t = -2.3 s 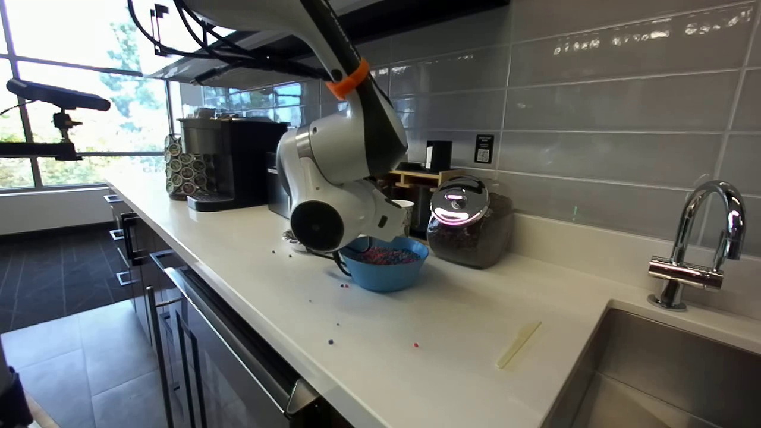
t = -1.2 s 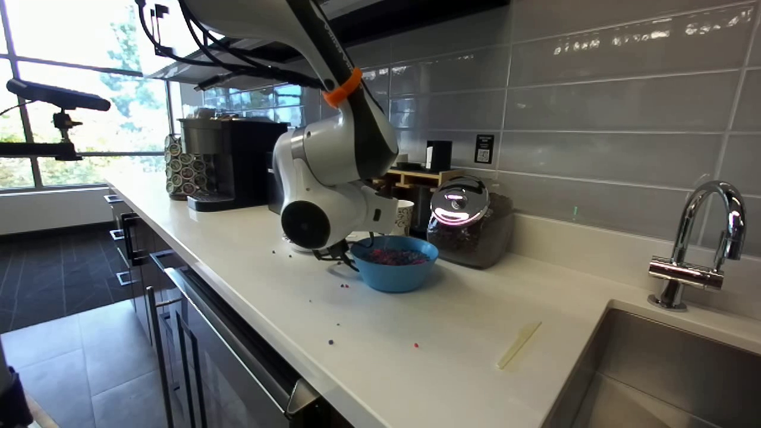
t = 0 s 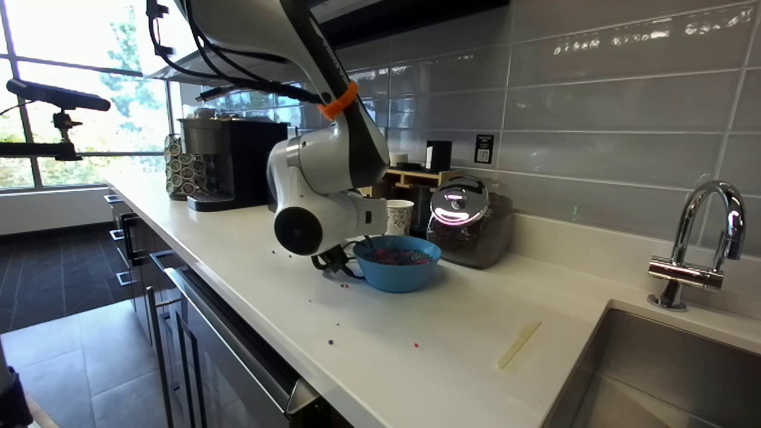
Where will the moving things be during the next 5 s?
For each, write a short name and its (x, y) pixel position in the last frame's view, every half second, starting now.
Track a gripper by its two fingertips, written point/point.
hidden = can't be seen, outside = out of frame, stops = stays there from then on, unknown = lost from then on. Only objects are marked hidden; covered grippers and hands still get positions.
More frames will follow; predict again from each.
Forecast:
gripper: (367, 201)/(366, 201) (357, 197)/(357, 197) (344, 195)/(343, 195) (341, 193)/(341, 193) (339, 191)/(338, 191) (333, 185)/(333, 185) (329, 175)/(329, 175) (349, 148)/(349, 148) (380, 118)/(379, 117) stops

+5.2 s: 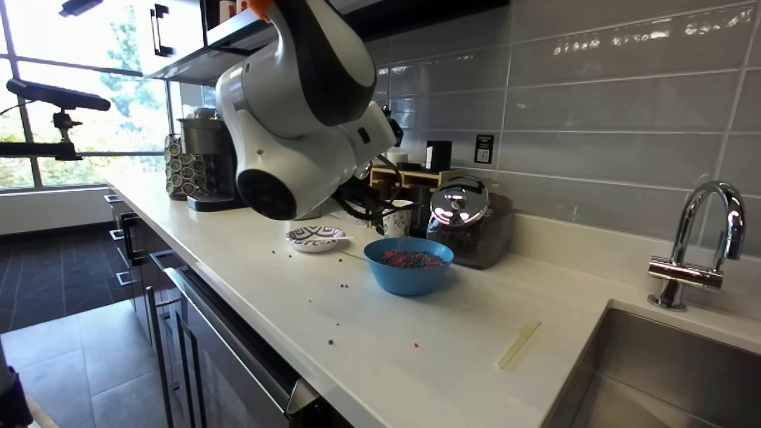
gripper: (383, 115)/(383, 115) (401, 129)/(401, 129) (419, 125)/(419, 125) (433, 131)/(432, 130) (437, 137)/(437, 137) (433, 145)/(432, 144) (436, 149)/(436, 149) (458, 152)/(457, 152) (467, 166)/(467, 166) (470, 179)/(470, 179) (466, 185)/(465, 185)

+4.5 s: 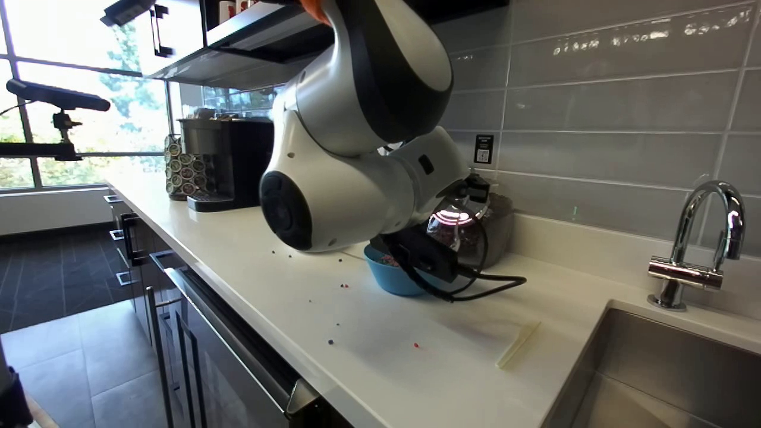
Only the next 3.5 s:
gripper: (470, 179)/(470, 179) (465, 186)/(465, 186) (460, 194)/(460, 194) (457, 199)/(457, 199) (458, 198)/(458, 198) (463, 211)/(445, 205) (470, 215)/(430, 204) (468, 199)/(427, 191)

